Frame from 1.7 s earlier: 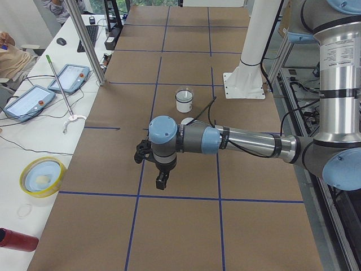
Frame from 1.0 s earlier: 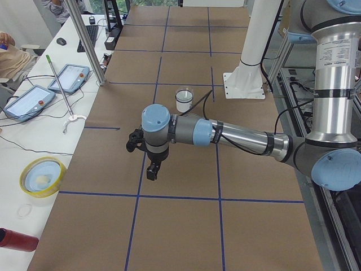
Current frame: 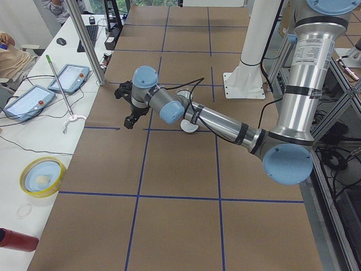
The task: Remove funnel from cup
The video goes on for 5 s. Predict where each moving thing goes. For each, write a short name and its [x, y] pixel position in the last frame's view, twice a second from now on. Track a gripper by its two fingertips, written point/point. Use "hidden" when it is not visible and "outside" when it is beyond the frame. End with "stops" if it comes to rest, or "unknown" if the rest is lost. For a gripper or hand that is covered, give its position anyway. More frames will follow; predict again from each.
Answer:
clear glass funnel: [184, 94] [184, 94] [184, 94] [184, 94] [184, 93] [179, 90] [164, 86] [149, 83] [142, 90] [135, 98] [129, 103]
robot's left gripper: [131, 128]/[144, 115] [160, 101]/[165, 89] [180, 89]/[182, 77] [184, 92]/[186, 82] [185, 90]/[186, 86] [182, 83]/[182, 82] [169, 71]/[169, 71] [146, 75]/[145, 74] [125, 86]/[124, 86] [124, 95]/[123, 95] [127, 98]/[123, 92]

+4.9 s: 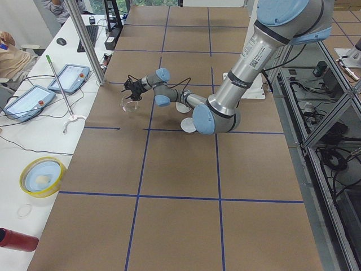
white round lid: [190, 125] [190, 125] [190, 125] [190, 125] [190, 125] [190, 125] [190, 125] [190, 125] [190, 125] [190, 122] [191, 116]
robot's left gripper: [126, 98]/[124, 93] [133, 94]/[129, 81] [150, 96]/[151, 82] [168, 108]/[172, 97] [180, 127]/[184, 117] [185, 128]/[189, 118] [186, 127]/[189, 118] [187, 126]/[190, 119] [189, 126]/[191, 119] [189, 124]/[191, 120] [191, 115]/[193, 111]

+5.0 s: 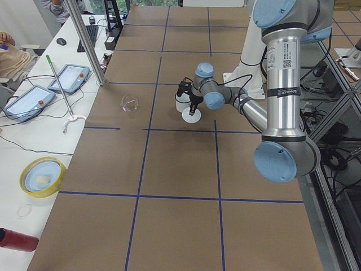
white round lid: [191, 115] [188, 105] [185, 95] stops
robot's left gripper: [191, 114]/[193, 110] [189, 99]/[190, 95] [185, 90]/[185, 86] [185, 92]/[185, 88] [184, 93]/[185, 89] [183, 94]/[184, 91] [183, 95]/[184, 88] [178, 92]/[182, 81] [160, 113]/[167, 101] [158, 163]/[164, 147] [171, 192]/[177, 172]

